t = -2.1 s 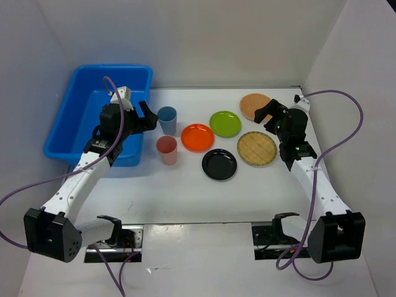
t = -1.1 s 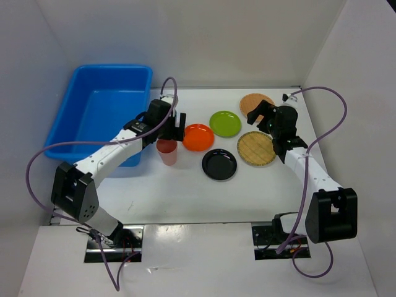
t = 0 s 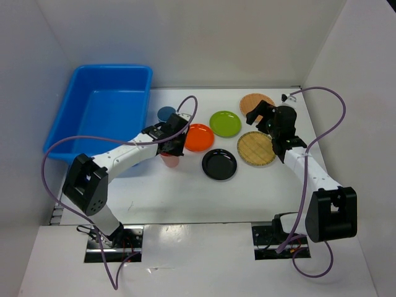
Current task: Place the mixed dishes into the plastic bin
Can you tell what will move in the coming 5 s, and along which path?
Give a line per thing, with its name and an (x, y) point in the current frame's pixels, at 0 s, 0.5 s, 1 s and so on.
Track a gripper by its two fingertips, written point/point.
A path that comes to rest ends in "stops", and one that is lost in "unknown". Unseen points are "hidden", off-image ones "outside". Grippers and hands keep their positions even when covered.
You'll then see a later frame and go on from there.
pink cup: (170, 153) (160, 115) (122, 111) (118, 130) (123, 139) (123, 139) (123, 139) (123, 139) hidden hidden (123, 139)
robot's left gripper: (179, 153)/(179, 153) (164, 113)/(164, 113) (117, 116)/(117, 116) (126, 125)/(126, 125) (131, 135)/(131, 135) (121, 130)/(136, 128) (136, 88)/(157, 88) (163, 112)/(181, 116) (176, 123)/(187, 127) (173, 112)/(174, 112) (122, 109)/(122, 109)
robot's right gripper: (248, 114)/(265, 122) (243, 115)/(260, 122) (233, 114)/(250, 119) (226, 116)/(243, 120) (223, 117)/(240, 122) (220, 118)/(237, 122) (217, 117)/(234, 121) (227, 112)/(245, 117) (232, 113)/(250, 119) (231, 113)/(249, 119) (225, 117)/(242, 121)

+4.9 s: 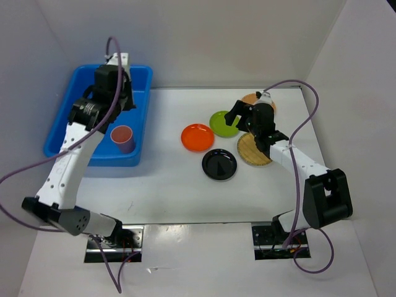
blue cup: hidden (113, 125) (117, 126) (121, 132) (122, 134) (122, 134) (122, 134) (122, 134) (122, 134) hidden hidden
orange plastic plate: (197, 137) (197, 137) (197, 137) (197, 137) (197, 137) (197, 137) (197, 137) (198, 138) (200, 140) (199, 126) (203, 129)
robot's left gripper: (130, 98)/(130, 98) (120, 124)/(120, 124) (125, 123)/(125, 123) (126, 127)/(134, 127) (133, 114)/(154, 115) (177, 120)/(194, 124) (177, 131)/(192, 131) (181, 138)/(191, 138) (184, 137)/(184, 137) (183, 117)/(183, 117) (188, 120)/(188, 120)
robot's right gripper: (226, 115)/(244, 120) (224, 118)/(241, 123) (224, 118)/(241, 122) (222, 124)/(240, 128) (224, 125)/(241, 130) (229, 124)/(246, 130) (232, 122)/(249, 128) (231, 120)/(248, 125) (230, 121)/(246, 127) (224, 123)/(237, 126) (221, 124)/(230, 125)

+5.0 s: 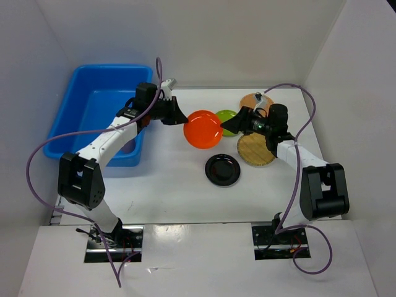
orange plastic plate: (203, 129) (205, 130) (186, 112) (122, 86) (110, 96) (110, 99) (109, 101) stops
green plate: (228, 123) (228, 123) (228, 123) (228, 123) (228, 123) (228, 123) (228, 123) (228, 123) (222, 121) (219, 104) (210, 105)
robot's left gripper: (188, 120)/(188, 120) (191, 120)/(191, 120) (179, 111)/(179, 111) (100, 85)/(100, 85) (97, 103)/(97, 103) (91, 108)/(99, 97) (82, 102)/(94, 89) (80, 64)/(97, 53) (110, 63)/(127, 57) (171, 98)/(181, 99) (189, 109)/(197, 110)
robot's right gripper: (221, 124)/(230, 125) (218, 129)/(221, 129) (220, 123)/(230, 122) (236, 106)/(252, 111) (233, 113)/(249, 120) (230, 107)/(245, 114) (236, 114)/(250, 121) (234, 120)/(245, 126) (235, 123)/(235, 123) (236, 104)/(236, 104) (228, 104)/(228, 104)

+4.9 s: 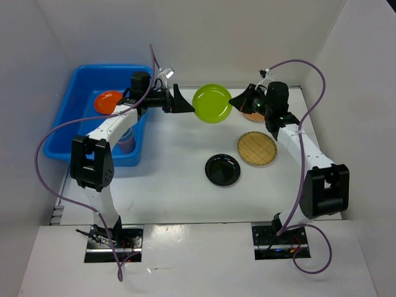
green plate: (212, 103) (204, 111) (153, 81) (113, 81) (104, 94) (108, 101) (108, 105) (108, 105) hidden (108, 105) (108, 105)
black plate: (223, 170) (223, 170) (223, 170) (223, 170) (223, 170) (223, 170) (223, 170) (219, 168) (215, 160) (213, 153) (210, 149)
robot's left gripper: (186, 110)/(194, 110) (196, 110)/(199, 110) (171, 91)/(171, 91) (93, 79)/(93, 79) (100, 101)/(100, 101) (102, 109)/(107, 99) (90, 111)/(101, 96) (77, 71)/(91, 58) (132, 87)/(145, 85) (177, 125)/(186, 125) (193, 149)/(200, 148)
robot's right gripper: (230, 101)/(230, 101) (221, 107)/(221, 107) (219, 109)/(233, 111) (230, 135)/(244, 141) (229, 155)/(243, 164) (234, 165)/(248, 176) (235, 171)/(249, 180) (235, 174)/(236, 174) (232, 162)/(232, 162) (230, 153)/(230, 153) (228, 146)/(228, 146)

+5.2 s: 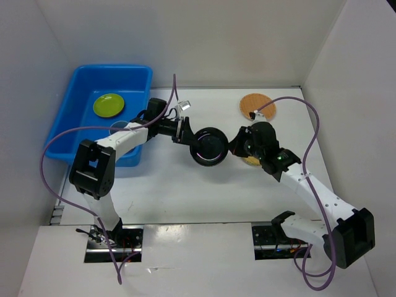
black plate: (209, 147) (205, 133) (131, 83) (103, 88) (106, 103) (109, 105) stops
yellow woven bamboo plate: (257, 148) (257, 148) (257, 148) (257, 148) (257, 148) (257, 148) (256, 148) (254, 145) (246, 142) (238, 140) (228, 140)
robot's left gripper: (197, 145)/(201, 146) (197, 135)/(197, 135) (104, 74)/(104, 74) (102, 103)/(102, 103) (100, 110)/(103, 101) (91, 109)/(101, 94) (74, 72)/(88, 58) (99, 63)/(115, 57) (142, 80)/(155, 80) (192, 130)/(201, 126) (201, 137)/(210, 132)
robot's right gripper: (227, 145)/(227, 145) (222, 140)/(234, 143) (263, 133)/(275, 144) (273, 142)/(284, 157) (271, 148)/(282, 163) (272, 153)/(283, 167) (267, 159)/(276, 173) (264, 154)/(269, 162) (261, 148)/(261, 148) (253, 146)/(253, 146) (243, 141)/(243, 141)

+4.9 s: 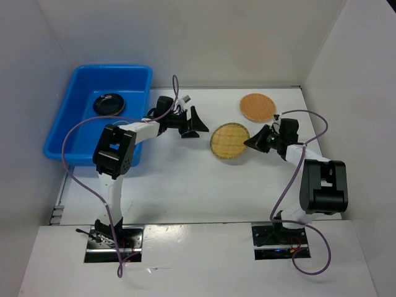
yellow woven bamboo plate: (230, 140) (219, 138) (218, 134) (157, 70) (104, 78) (104, 95) (106, 102) stops
robot's left gripper: (200, 136)/(209, 131) (206, 139)/(212, 136) (209, 135)/(209, 135) (158, 82)/(158, 82) (98, 85)/(98, 85) (102, 104)/(102, 104) (104, 112)/(105, 105) (99, 116)/(103, 99) (85, 102)/(95, 86) (77, 86)/(90, 70) (80, 72)/(95, 60)
robot's right gripper: (245, 143)/(245, 143) (236, 138)/(236, 138) (237, 137)/(237, 137) (243, 121)/(250, 126) (259, 120)/(266, 128) (265, 118)/(271, 127) (266, 120)/(272, 129) (266, 122)/(273, 131) (268, 125)/(275, 135) (267, 128)/(274, 137) (265, 119)/(270, 128)

